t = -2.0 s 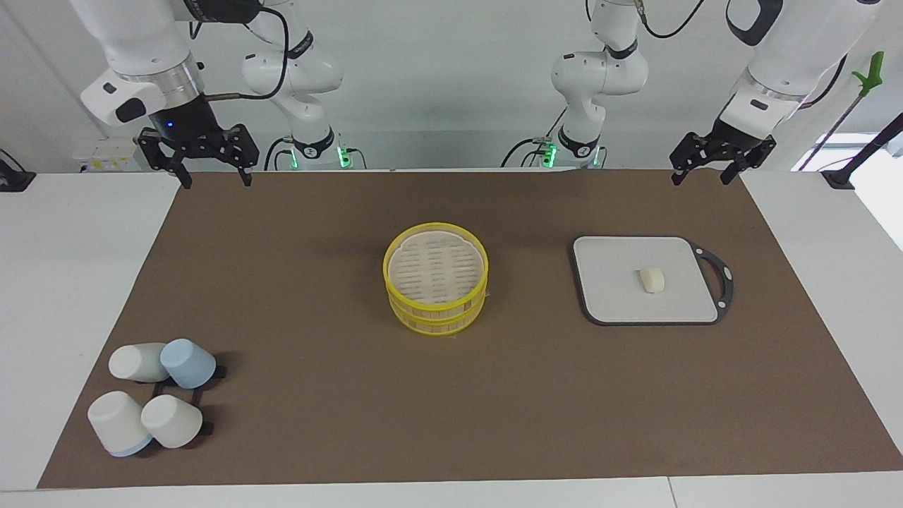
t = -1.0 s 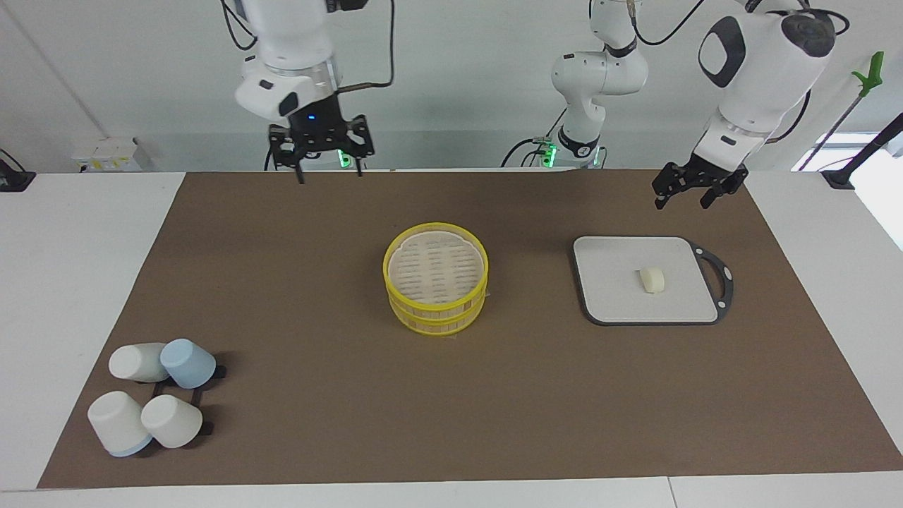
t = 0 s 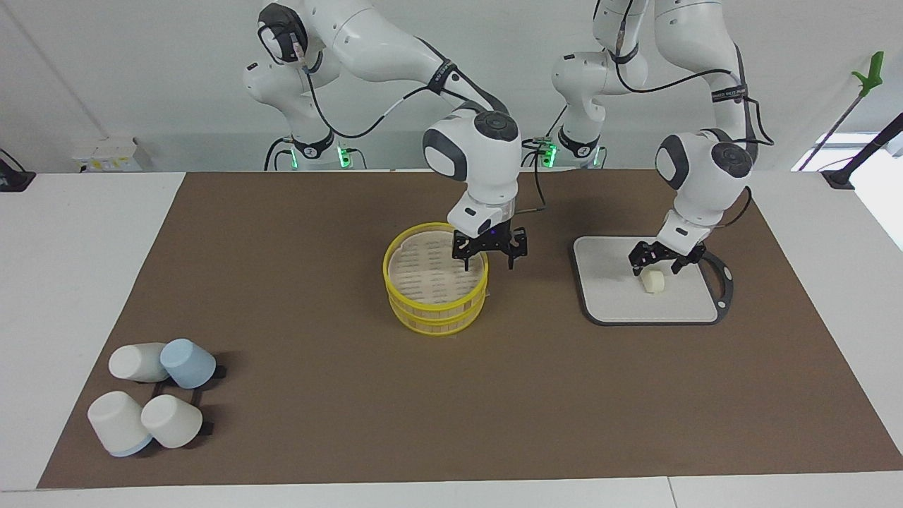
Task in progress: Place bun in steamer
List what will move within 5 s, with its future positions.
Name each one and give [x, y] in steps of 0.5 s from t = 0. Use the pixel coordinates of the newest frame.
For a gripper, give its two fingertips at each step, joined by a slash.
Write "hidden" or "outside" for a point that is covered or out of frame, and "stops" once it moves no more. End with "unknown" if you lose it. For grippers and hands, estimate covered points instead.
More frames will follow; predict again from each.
yellow-rimmed steamer lid: [436, 268] [436, 268] [435, 268] [415, 270] [375, 270] [253, 267] [215, 271] [224, 272] [227, 272] [361, 264] [421, 279]
small white bun: [652, 279] [654, 280] [658, 282] [676, 260] [678, 238] [542, 251] [453, 280] [446, 285] [443, 284] [443, 284] hidden
robot's left gripper: [638, 274]/[673, 272] [639, 277]/[673, 275] [648, 283]/[659, 282] [654, 278]/[665, 277] [674, 235]/[687, 234] [510, 253]/[521, 250] [441, 286]/[452, 283] [430, 289]/[458, 282] [495, 271]/[533, 258] [643, 226]/[686, 216] [672, 209]/[717, 203]
robot's right gripper: [467, 269]/[507, 268] [471, 268]/[493, 267] [478, 268]/[488, 268] [484, 269]/[488, 269] [433, 267]/[437, 267] [316, 256]/[320, 255] [284, 260]/[289, 259] [289, 259]/[293, 259] [290, 259]/[294, 259] [424, 256]/[428, 256] [477, 285]/[481, 285]

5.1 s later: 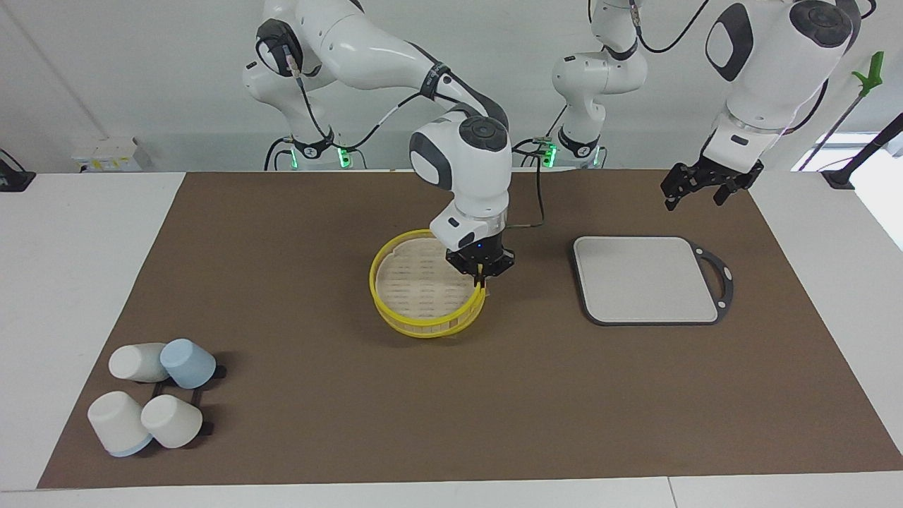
robot's right gripper: [477, 285]/[481, 285] [488, 285]/[492, 285] [484, 282]/[488, 282] [486, 281]/[489, 281] [490, 275]/[493, 275] [484, 278]/[488, 278] [480, 277]/[491, 278] [469, 272]/[498, 275] [344, 249]/[392, 256] [251, 187]/[303, 191] [205, 191]/[259, 192]

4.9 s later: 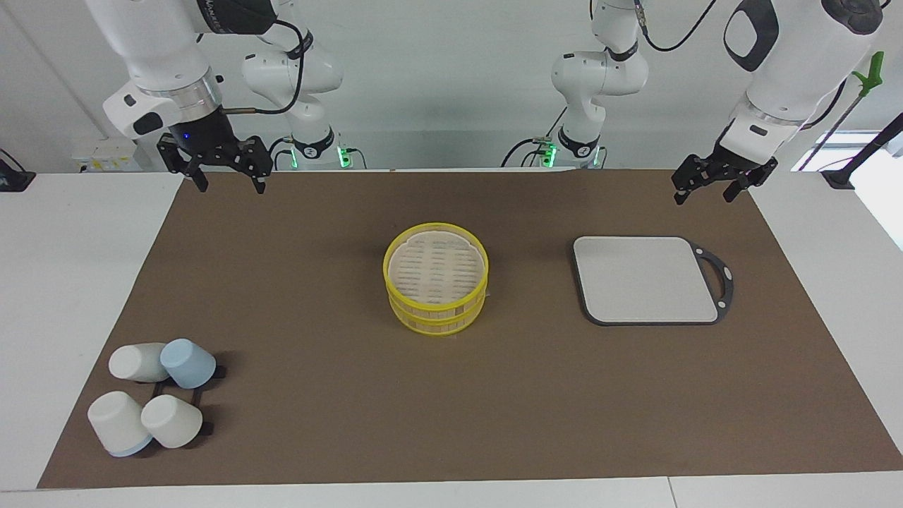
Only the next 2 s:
robot's right gripper: [207, 189]/[260, 191] [197, 195]/[251, 195] [193, 197]/[247, 197] [188, 197]/[243, 197] [183, 197]/[237, 198]

